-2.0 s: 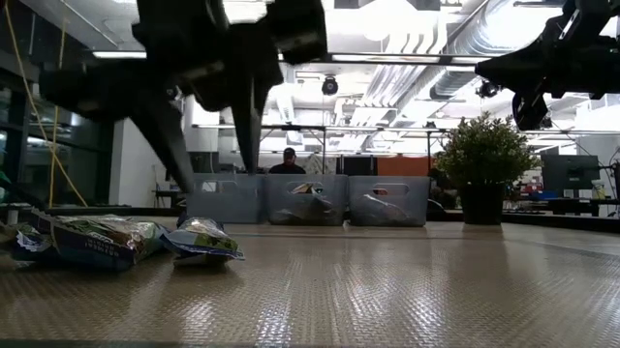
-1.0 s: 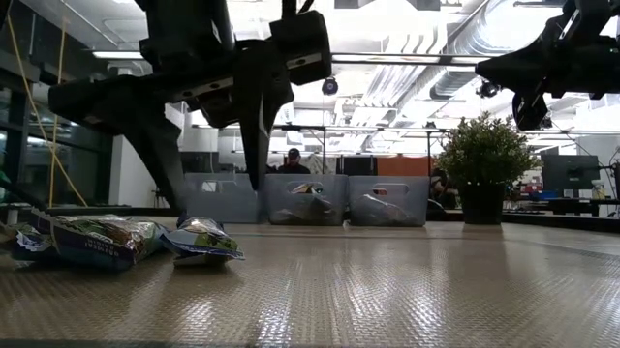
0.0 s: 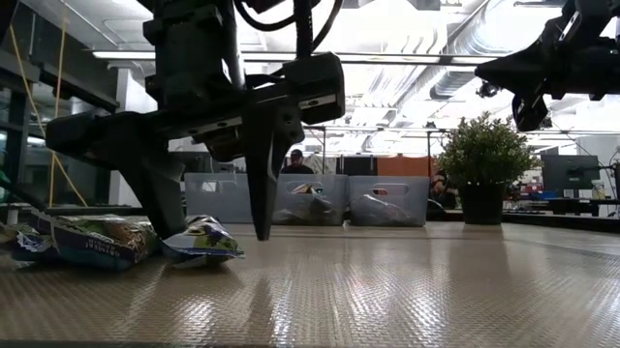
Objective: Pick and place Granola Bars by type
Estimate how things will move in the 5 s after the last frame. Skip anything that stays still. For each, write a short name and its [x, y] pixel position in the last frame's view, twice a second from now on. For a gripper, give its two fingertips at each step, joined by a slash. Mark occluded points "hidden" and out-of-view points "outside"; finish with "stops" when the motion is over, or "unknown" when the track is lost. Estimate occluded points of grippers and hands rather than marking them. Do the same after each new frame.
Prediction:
purple granola bar: [201, 241] [201, 240] [199, 239] [210, 226] [239, 194] [248, 102] [208, 224] stops
robot's left gripper: [183, 264]/[264, 245] [189, 265]/[235, 256] [192, 265]/[227, 258] [209, 241]/[242, 235] [236, 198]/[267, 191] [248, 105]/[269, 101] [243, 73]/[260, 72] [244, 109]/[263, 107] [212, 161]/[257, 158] [201, 204]/[251, 205] [193, 240]/[242, 247]

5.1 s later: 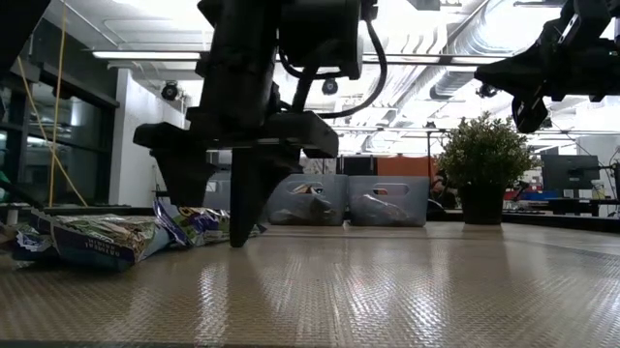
purple granola bar: [208, 224] [215, 222] [224, 212] [274, 158] [301, 67] [284, 5] [254, 24] [233, 71] [218, 132] [222, 159] [228, 172]
robot's left gripper: [192, 241]/[240, 248] [208, 245]/[229, 248] [221, 236]/[232, 238] [271, 185]/[282, 184] [314, 73]/[322, 68] [281, 9]/[286, 4] [263, 21]/[265, 16] [252, 87]/[254, 81] [239, 135]/[242, 130] [240, 164]/[243, 159] [249, 180]/[253, 176]

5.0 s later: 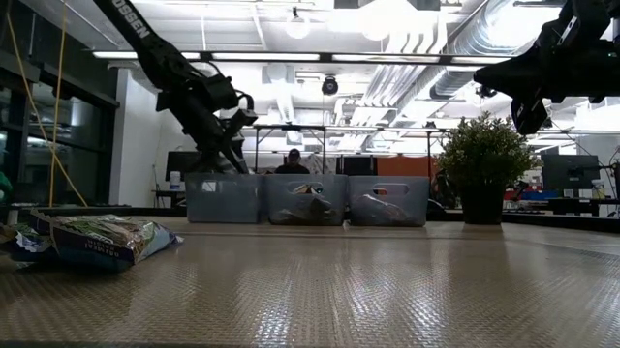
purple granola bar: [228, 172] [235, 178] [237, 189] [238, 201] [239, 213] stops
robot's left gripper: [249, 180]/[253, 176] [254, 178]/[258, 174] [253, 187]/[261, 180] [265, 177]/[278, 162] [247, 105]/[259, 93] [167, 61]/[186, 52] [127, 84]/[154, 75] [113, 123]/[152, 106] [114, 188]/[167, 168] [66, 213]/[126, 201] [66, 228]/[126, 217]

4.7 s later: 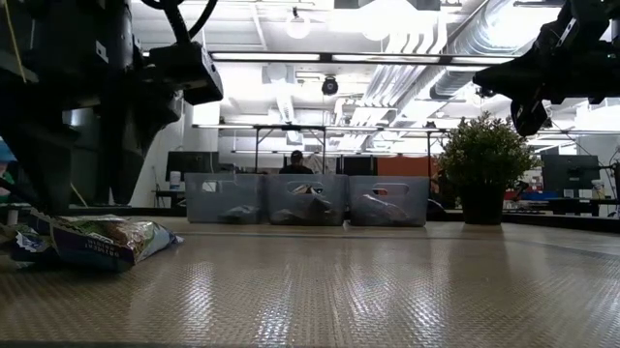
blue and purple granola bar: [64, 240] [64, 240] [64, 240] [64, 239] [65, 234] [66, 233] [91, 191] [123, 138] [154, 85] [184, 56] [212, 32]
robot's left gripper: [70, 214]/[129, 202] [60, 241]/[121, 231] [54, 259]/[118, 250] [17, 268]/[73, 264] [34, 269]/[61, 267] [55, 248]/[80, 246] [75, 236]/[90, 234] [113, 187]/[123, 185] [168, 98]/[174, 94] [221, 16]/[225, 9] outside

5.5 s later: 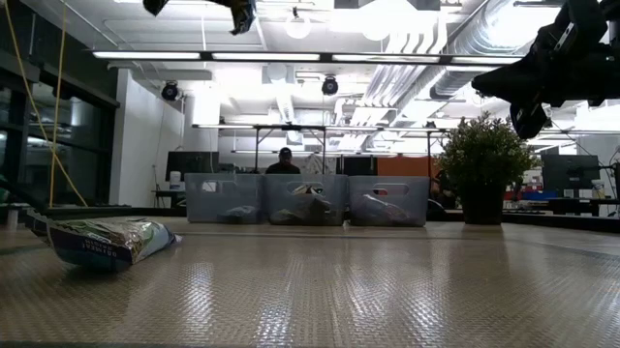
blue and purple granola bar: [240, 9] [235, 41] [230, 138] [228, 194] [231, 205] [235, 208] stops
robot's left gripper: [243, 3]/outside [237, 43]/[240, 42] [233, 141]/[236, 141] [235, 196]/[238, 196] [233, 203]/[242, 201] [243, 186]/[256, 183] [258, 117]/[271, 113] [226, 48]/[241, 36] [190, 6]/outside [129, 38]/[172, 23] [196, 112]/[244, 93]

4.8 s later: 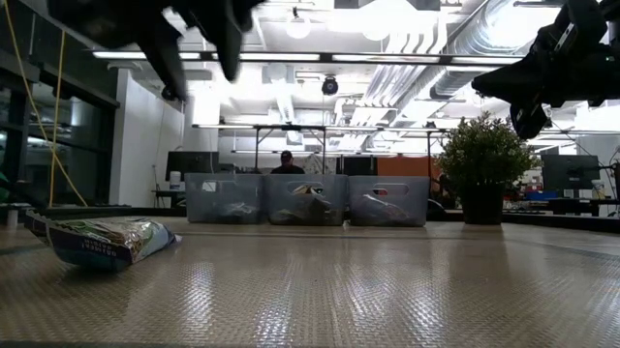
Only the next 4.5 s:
robot's left gripper: [186, 94]/[232, 75] [128, 146]/[179, 140] [104, 186]/[158, 187] [122, 229]/[178, 231] [129, 235]/[183, 238] [89, 228]/[147, 232] [112, 232]/[165, 235] [108, 232]/[160, 239] [111, 255]/[165, 262] [127, 259]/[169, 263]

